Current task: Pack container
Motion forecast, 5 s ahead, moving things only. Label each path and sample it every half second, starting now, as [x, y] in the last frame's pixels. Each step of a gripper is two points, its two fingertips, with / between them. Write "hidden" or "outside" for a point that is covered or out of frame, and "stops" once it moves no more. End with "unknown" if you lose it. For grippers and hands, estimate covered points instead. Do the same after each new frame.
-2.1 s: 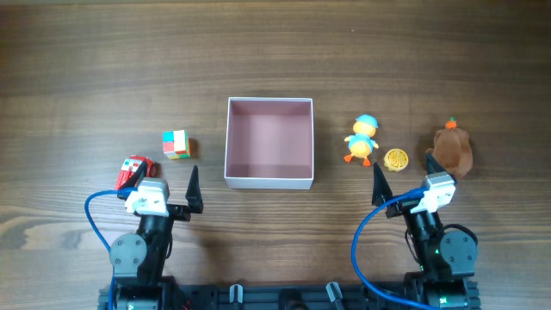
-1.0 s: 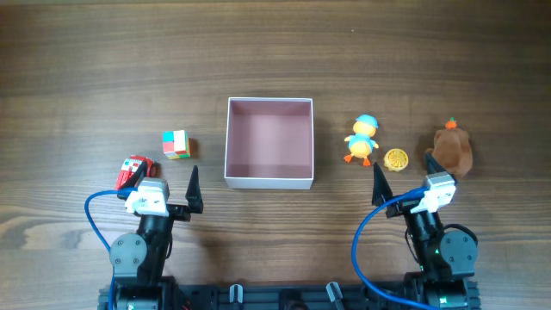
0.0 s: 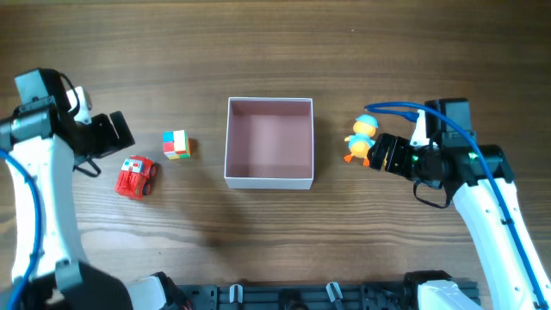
red toy truck: [136, 177] [136, 177] [136, 177] [136, 177] [138, 177] [139, 160] [162, 102] [262, 124] [249, 128] [240, 130] [241, 130]
white box with pink interior: [269, 143] [269, 143] [269, 143] [269, 143] [269, 143] [269, 143] [269, 143] [269, 143] [265, 144] [257, 144] [257, 144]
robot's left gripper: [86, 155]/[130, 137] [95, 144]/[142, 145] [104, 170]/[145, 168] [116, 173]/[157, 172] [129, 180]/[150, 180] [131, 178]/[147, 178] [160, 90]/[179, 92] [252, 129]/[268, 132] [234, 128]/[253, 130] [229, 128]/[269, 134] [127, 95]/[179, 80]

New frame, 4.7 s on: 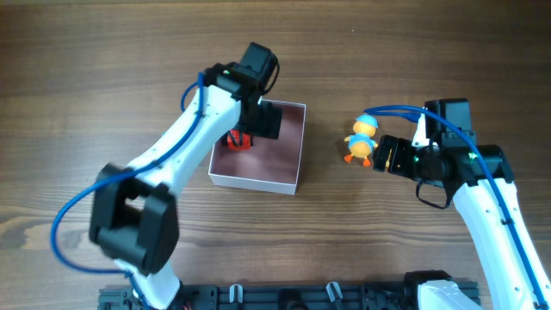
multicolored puzzle cube: hidden [176, 145] [176, 145] [176, 145] [180, 145] [182, 147] hidden [273, 133] stops
robot's left gripper: [229, 122]/[270, 129] [119, 120]/[167, 107] [158, 143]/[198, 141] [165, 145]/[203, 146] [172, 146]/[195, 147] [175, 147]/[193, 148] [177, 111]/[197, 113] [263, 117]/[281, 124] [264, 130]/[283, 137] [254, 128]/[291, 141] [279, 115]/[282, 116]

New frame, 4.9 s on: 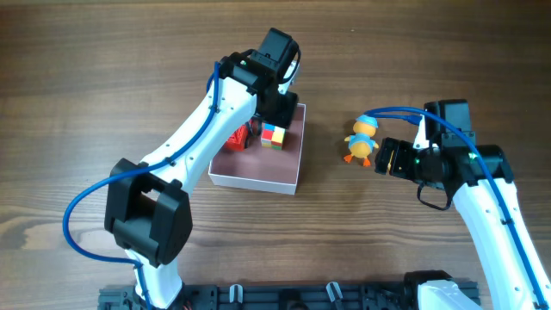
multicolored puzzle cube: [274, 136] [274, 136] [270, 134] [264, 129] [261, 127] stops
yellow and blue toy duck: [362, 139] [362, 139] [362, 139] [362, 139] [362, 139] [362, 139] [362, 139] [362, 139] [362, 139] [362, 138] [354, 117]
robot's left gripper: [272, 113]/[288, 118] [294, 128]/[294, 128] [289, 133]/[289, 133] [278, 127]/[281, 128] [273, 122]/[284, 126] [274, 111]/[280, 113] [99, 92]/[105, 89] [103, 96]/[112, 92] stops
robot's right gripper: [378, 158]/[421, 170] [378, 159]/[421, 170] [378, 159]/[421, 170] [378, 159]/[421, 170] [378, 159]/[421, 170] [378, 159]/[421, 170] [361, 96]/[406, 105] [336, 123]/[374, 136] [346, 131]/[382, 143] [349, 144]/[380, 152] [363, 148]/[366, 148]

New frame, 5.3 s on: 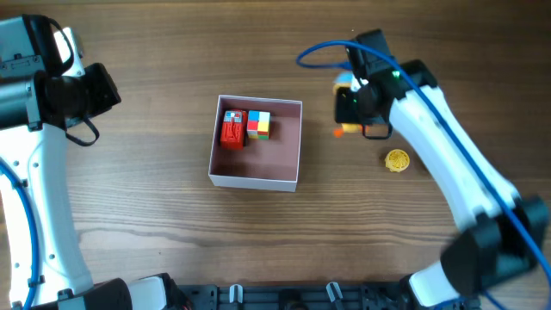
red toy truck: [233, 130] [233, 130] [233, 130] [239, 131] [244, 134] [249, 137] stops
multicolored puzzle cube: [258, 125] [258, 125] [258, 125] [264, 125] [267, 125] [270, 126] stops
white box with pink interior: [256, 143] [256, 143] [256, 143] [263, 144] [270, 144] [277, 144] stops
yellow and blue toy duck: [349, 103] [301, 104] [291, 126] [296, 129] [296, 133] [296, 136] stops
brown plush capybara: hidden [452, 150] [452, 150] [452, 150] [452, 150] [452, 150] [452, 150] [452, 150] [452, 150] [448, 151] [407, 125]
robot's left gripper: [108, 94]/[108, 94] [108, 94]/[108, 94] [108, 95]/[109, 95] [108, 95]/[109, 95] [108, 95]/[109, 95] [108, 95]/[109, 95] [108, 95]/[109, 95] [96, 101]/[121, 90] stops
robot's right gripper: [346, 111]/[347, 111] [275, 125]/[277, 125] [291, 135]/[292, 135] [299, 135]/[301, 135] [293, 133]/[294, 133] [280, 138]/[307, 138] [283, 141]/[310, 140] [425, 93]/[471, 115] [436, 139]/[477, 154] [438, 152]/[453, 157] [451, 136]/[457, 138]

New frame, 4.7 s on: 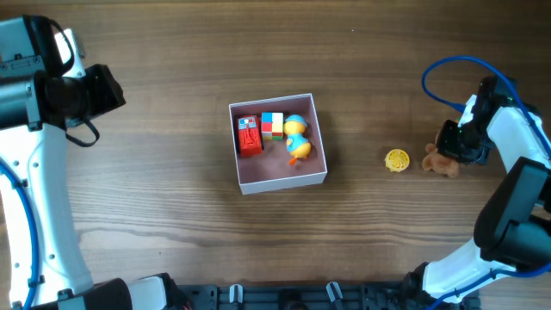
brown plush capybara: [447, 151] [373, 102] [277, 158] [273, 162] [269, 166] [269, 167] [269, 167] [273, 167] stops
robot's right gripper: [443, 154]/[448, 156] [397, 91]/[405, 89] [284, 156]/[285, 148] [278, 173]/[281, 150] [276, 177]/[281, 146] [280, 157]/[280, 157] [282, 171]/[282, 171] [296, 153]/[297, 151] [306, 155]/[306, 154] [305, 117]/[315, 111] [405, 133]/[445, 154]

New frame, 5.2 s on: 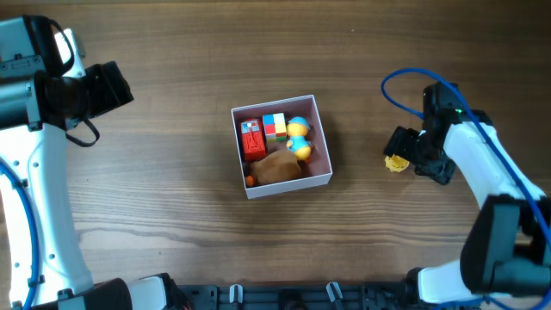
small yellow round toy: [396, 160] [396, 160] [402, 164] [398, 148] hidden hidden [313, 170] [313, 170] [313, 170] [310, 172] [307, 175]
robot's right gripper: [391, 155]/[428, 174] [387, 162]/[417, 176] [392, 165]/[410, 174] [385, 148]/[404, 153] [295, 159]/[311, 147] [296, 166]/[313, 154] [313, 122]/[336, 114] [349, 155]/[350, 155] [335, 163]/[337, 163] [334, 168]/[335, 167] [325, 173]/[328, 173]

